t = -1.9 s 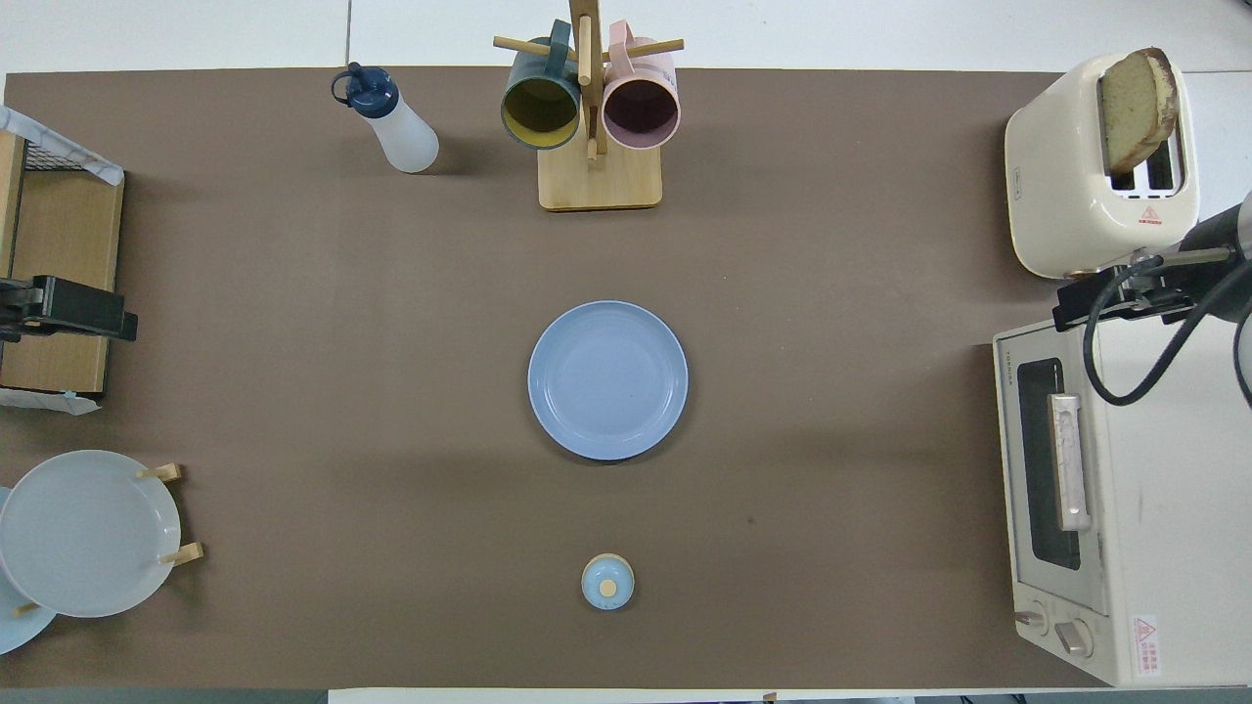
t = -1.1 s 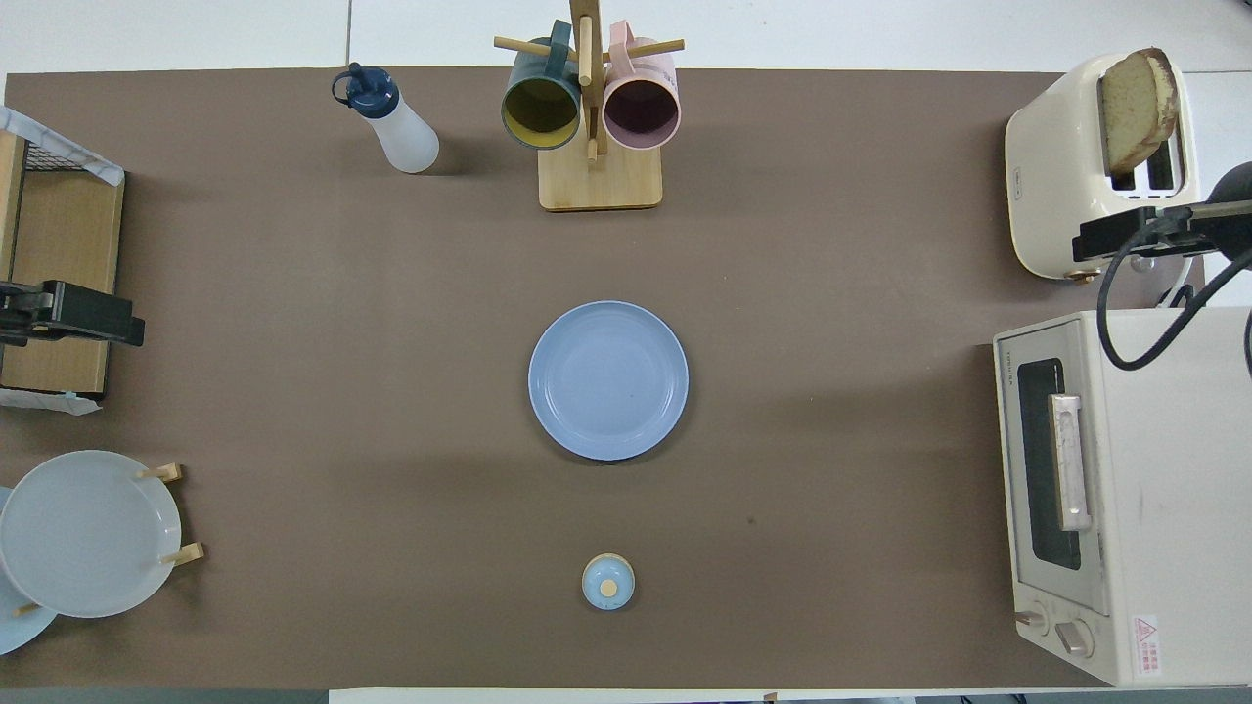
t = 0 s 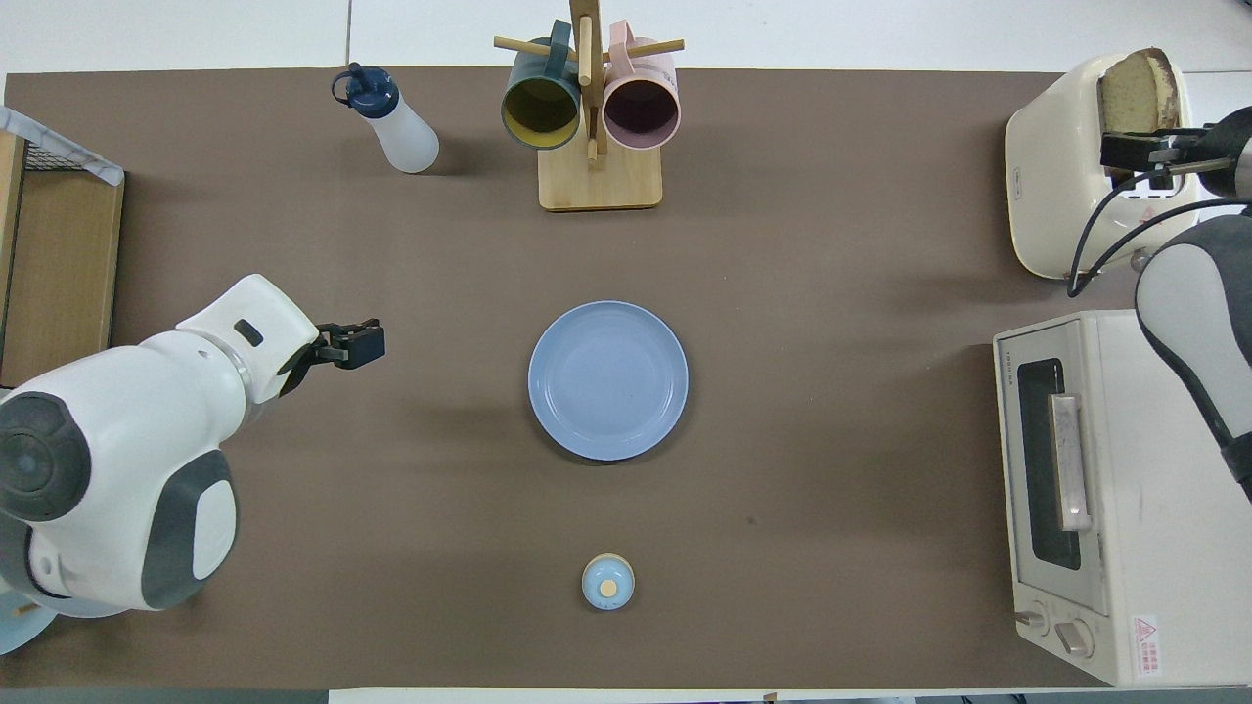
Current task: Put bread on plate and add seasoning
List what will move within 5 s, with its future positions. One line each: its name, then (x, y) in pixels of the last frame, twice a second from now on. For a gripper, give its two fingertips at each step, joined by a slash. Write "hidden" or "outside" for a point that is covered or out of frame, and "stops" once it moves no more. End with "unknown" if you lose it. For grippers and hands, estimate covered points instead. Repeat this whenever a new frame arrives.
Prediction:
slice of bread: (1139, 113) (1139, 113) (1142, 115) (1158, 151) (1108, 164) (887, 195) (680, 307) (595, 351) (581, 363) (596, 366) (611, 372)
robot's left gripper: (371, 322)/(290, 318) (412, 266)/(340, 270) (434, 222)/(366, 229) (434, 167)/(365, 178) (416, 129)/(348, 143) (415, 129)/(347, 143) (426, 135)/(358, 147) (430, 128)/(362, 139) (443, 119)/(376, 129) (421, 110)/(383, 116) (419, 109)/(386, 115)
robot's right gripper: (1205, 127)/(1111, 136) (1185, 101)/(1115, 107) (1175, 101)/(1164, 102) (1199, 112)/(1191, 114) (1060, 100)/(1052, 105) (833, 182)/(825, 185) (663, 306)/(656, 307) (590, 338)/(583, 339) (595, 346)/(589, 347) (602, 350)/(596, 351) (628, 362)/(622, 362)

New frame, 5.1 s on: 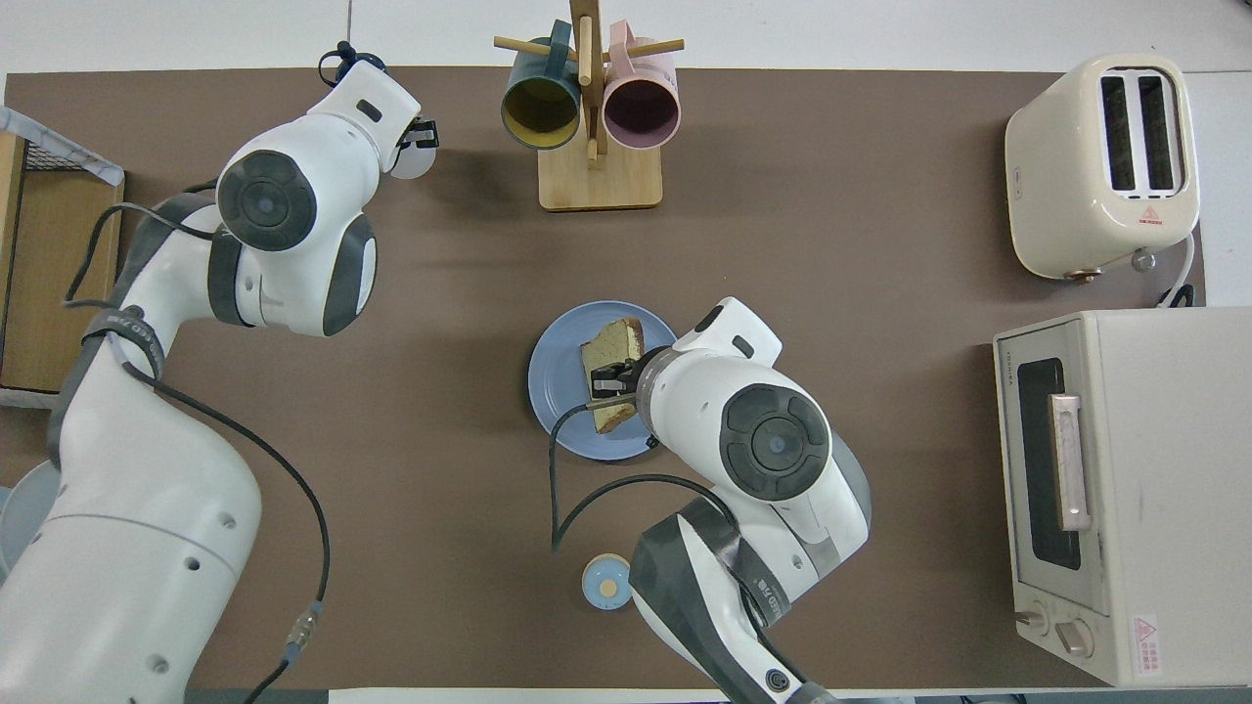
slice of bread: (614, 374) (630, 372) (632, 373) (637, 375) (641, 375) (642, 375) (642, 375) hidden hidden (642, 375) (642, 375)
seasoning bottle with blue cap: (385, 119) (316, 223) (290, 307) (315, 411) (346, 464) (356, 476) (356, 472) stops
robot's left gripper: (410, 119)/(375, 122) (343, 239)/(305, 221) (320, 399)/(295, 365) (342, 483)/(329, 443) (353, 510)/(347, 468) (353, 508)/(347, 465) (356, 499)/(349, 456) stops
robot's right gripper: (636, 365)/(630, 365) (670, 359)/(660, 360) (693, 362)/(642, 364) (726, 344)/(653, 343) (691, 373)/(607, 374) (643, 413)/(547, 390) (516, 454)/(421, 431) (471, 443)/(394, 419) (441, 446)/(375, 424) (421, 460)/(367, 444) (404, 454)/(386, 449)

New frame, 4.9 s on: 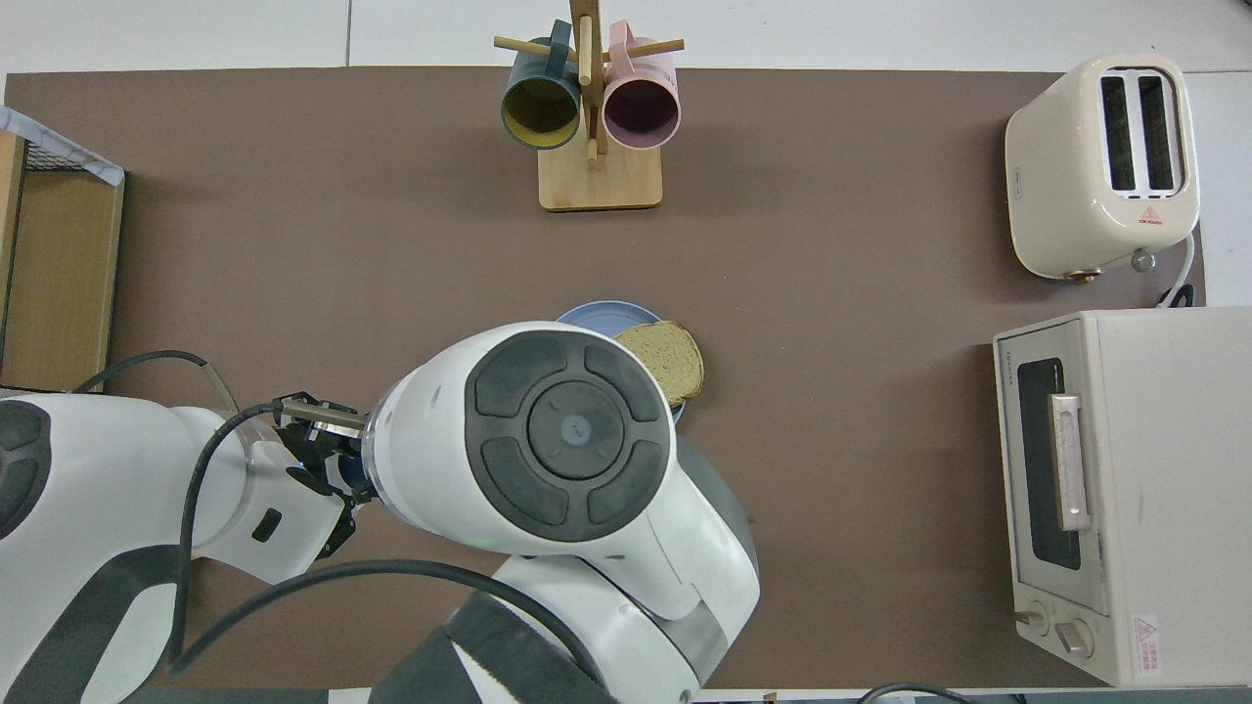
seasoning bottle with blue cap: (360, 465) (362, 460) (383, 463) (380, 463) (396, 456) (430, 446) hidden (505, 439) (510, 430) (525, 399) (538, 375)
robot's left gripper: (358, 494)/(351, 451) (359, 489)/(351, 447) (371, 492)/(363, 450) (368, 496)/(360, 453) (364, 494)/(350, 452) (394, 485)/(378, 442) (451, 475)/(442, 433) (482, 450)/(479, 409) (506, 415)/(513, 378) (510, 386)/(521, 350) (513, 369)/(524, 333)
robot's right gripper: (407, 455)/(383, 448) (404, 445)/(392, 440) (461, 359)/(455, 356) (631, 322)/(550, 296) (948, 265)/(845, 262) (1046, 297)/(942, 302) (1087, 296)/(988, 301) (1121, 290)/(1020, 300) (1137, 291)/(1034, 299) (1139, 292)/(1036, 299) (1146, 301)/(1042, 309)

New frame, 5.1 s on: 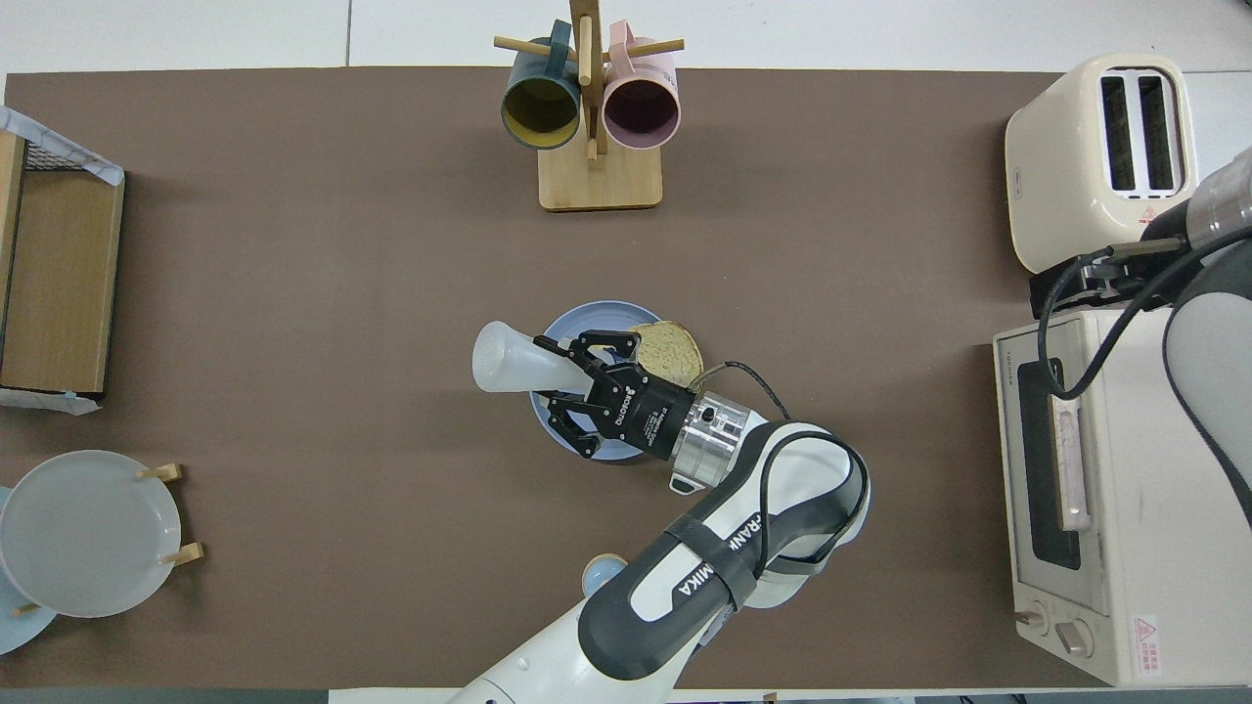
seasoning bottle with blue cap: (542, 370) (509, 335) (532, 361) (508, 342) (531, 367) hidden (258, 139) (311, 123) (343, 134) (385, 155) (392, 159)
robot's left gripper: (497, 357)/(507, 321) (496, 350)/(507, 315) (526, 380)/(539, 345) (469, 337)/(478, 301) (487, 371)/(488, 333) (297, 269)/(259, 237) (284, 152)/(241, 145) (341, 117)/(305, 119) (379, 133)/(345, 131) (409, 153)/(380, 150) (414, 162)/(386, 158)

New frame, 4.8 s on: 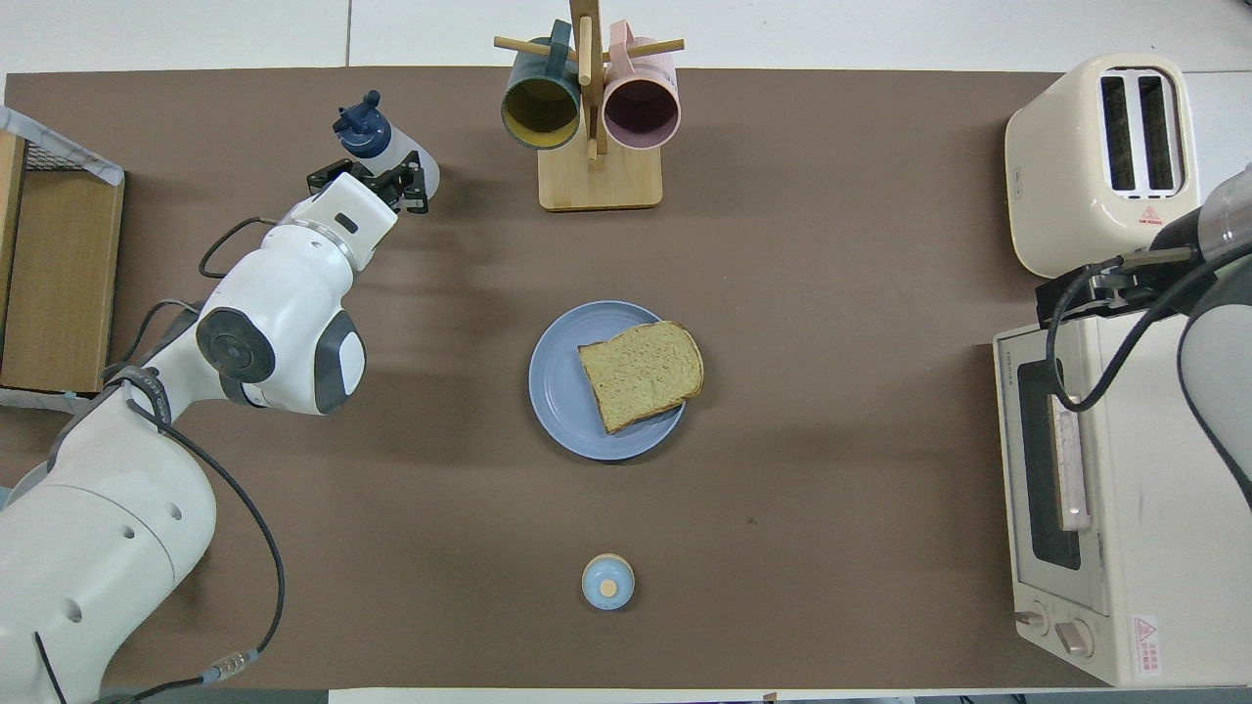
robot's left gripper: (412, 159)/(385, 155) (423, 167)/(378, 161) (431, 186)/(365, 178) (418, 248)/(350, 236) (460, 298)/(385, 288) (398, 303)/(299, 301) (142, 364)/(37, 342) (107, 374)/(2, 347) (87, 319)/outside (102, 363)/outside (132, 330)/(17, 335)

